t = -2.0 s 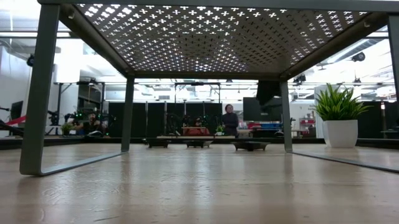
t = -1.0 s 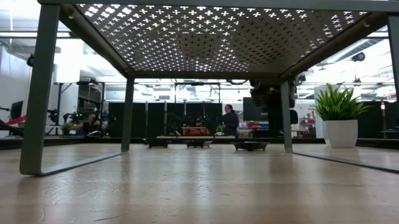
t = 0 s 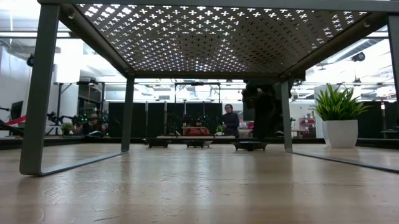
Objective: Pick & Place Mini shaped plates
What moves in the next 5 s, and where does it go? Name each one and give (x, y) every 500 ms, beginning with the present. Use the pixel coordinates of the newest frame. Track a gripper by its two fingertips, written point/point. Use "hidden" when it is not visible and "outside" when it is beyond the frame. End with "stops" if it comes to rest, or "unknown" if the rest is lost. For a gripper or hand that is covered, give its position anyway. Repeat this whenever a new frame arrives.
dark flared mini plate: (251, 146) (251, 146) (251, 146) (252, 146) (254, 146) (250, 138) (242, 108) hidden hidden hidden hidden
right gripper: (257, 144)/(262, 141) (256, 144)/(261, 141) (255, 145)/(261, 142) (256, 147)/(260, 143) (257, 149)/(259, 144) (253, 142)/(256, 137) (246, 111)/(248, 106) (239, 75)/(242, 70) (229, 51)/(232, 46) (218, 42)/(221, 37) (209, 39)/(213, 35)

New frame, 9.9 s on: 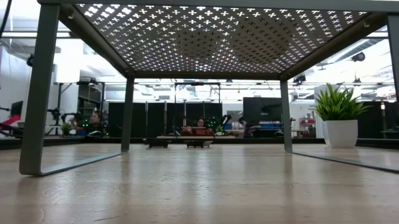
left gripper: outside (156, 47)/(161, 47) (151, 61)/(156, 61) (147, 88)/(150, 87) (143, 115)/(147, 113) (142, 130)/(148, 129) (143, 136)/(150, 134) (144, 139)/(151, 137) (143, 141)/(150, 138) (142, 143)/(148, 140) (141, 142)/(145, 139)

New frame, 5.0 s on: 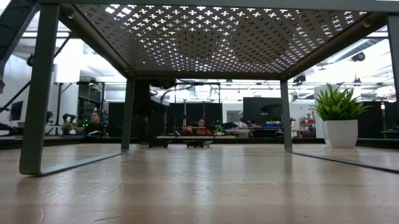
dark angular mini plate: (152, 140) (152, 111) (161, 83) hidden hidden hidden hidden hidden hidden hidden hidden
left gripper: (141, 142)/(145, 139) (142, 111)/(146, 108) (150, 82)/(154, 78) (163, 65)/(167, 61) (177, 48)/(180, 44) (184, 41)/(187, 37) stops

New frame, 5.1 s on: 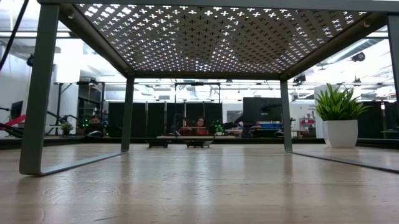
left gripper: (185, 42)/(188, 38) (185, 42)/(190, 38) (185, 42)/(191, 37) (185, 42)/(191, 37) (183, 39)/(191, 34) (178, 34)/(186, 29) (164, 33)/(172, 28) (141, 42)/(149, 36) (129, 58)/(137, 52) (133, 86)/(141, 80) (137, 114)/(144, 108)

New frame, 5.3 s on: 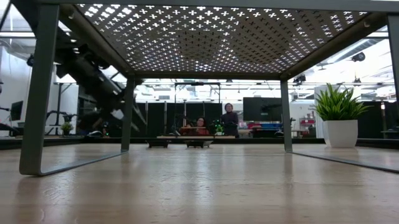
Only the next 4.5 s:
left gripper: (139, 131)/(147, 124) (143, 133)/(149, 127) (146, 134)/(152, 129) (148, 137)/(154, 132) (145, 141)/(149, 137) (144, 142)/(148, 138) (144, 142)/(149, 137) (146, 143)/(151, 138) (149, 144)/(153, 140) (151, 145)/(155, 141)

